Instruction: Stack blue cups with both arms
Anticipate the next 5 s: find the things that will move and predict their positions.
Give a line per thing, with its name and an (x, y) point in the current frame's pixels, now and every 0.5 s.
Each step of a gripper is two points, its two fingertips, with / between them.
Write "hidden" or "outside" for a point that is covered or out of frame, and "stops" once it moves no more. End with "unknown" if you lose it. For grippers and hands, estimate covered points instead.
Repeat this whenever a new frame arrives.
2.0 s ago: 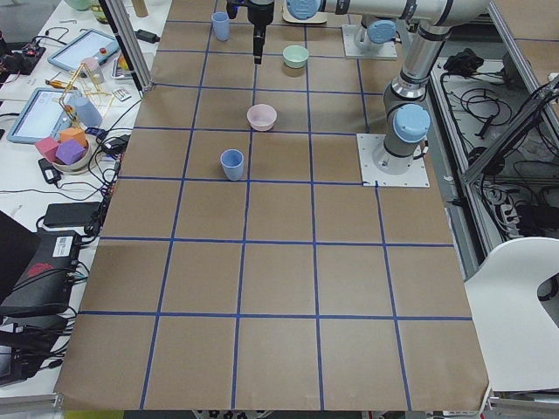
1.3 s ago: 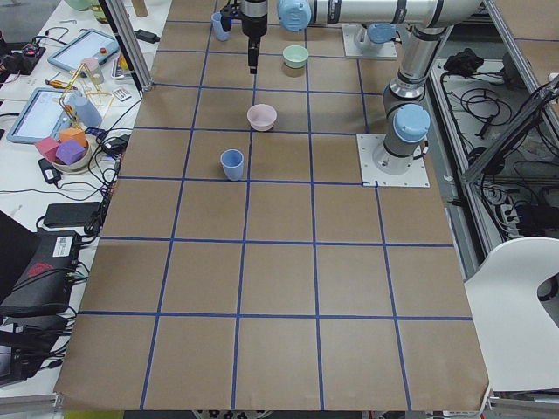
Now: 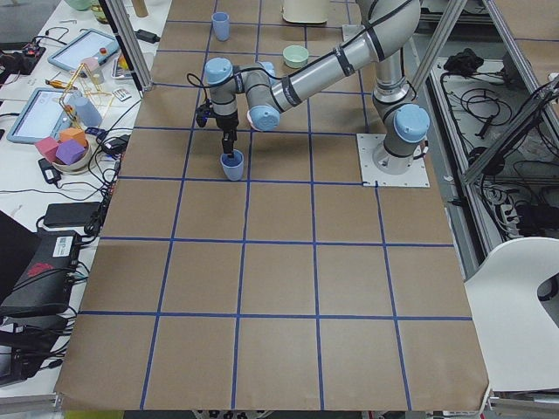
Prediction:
blue cup: (232, 165) (232, 165) (224, 145) (215, 123) (216, 103) (218, 83) (220, 72) stops
right gripper: (230, 159)/(230, 150) (228, 156)/(228, 152) (221, 135)/(221, 132) (213, 113)/(213, 109) (214, 93)/(214, 89) (216, 73)/(216, 70) (218, 63)/(218, 59) (219, 65)/(219, 59) (221, 67)/(220, 60) (229, 56)/(228, 50) (241, 49)/(240, 43)

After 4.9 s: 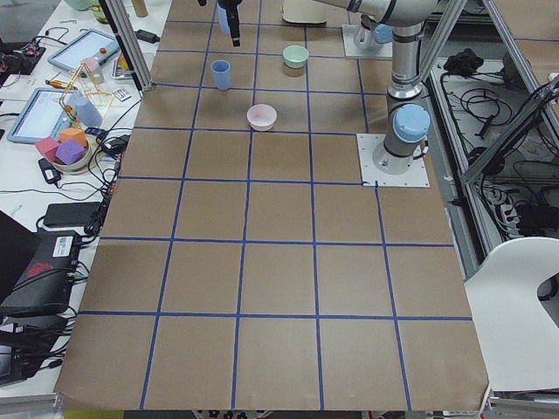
blue cup: (226, 20) (225, 33) (221, 41) (218, 47) (218, 51) (218, 54) (219, 60) (219, 66) stops
left gripper: (226, 11)/(224, 9) (225, 25)/(224, 22) (222, 33)/(219, 30) (218, 39)/(216, 36) (219, 43)/(216, 40) (219, 46)/(217, 43) (220, 48)/(215, 42) (220, 50)/(214, 42) (219, 41)/(214, 33) (218, 35)/(214, 27) outside
right gripper: (237, 46)/(236, 40) (255, 58)/(255, 52) (252, 63)/(253, 56) stops

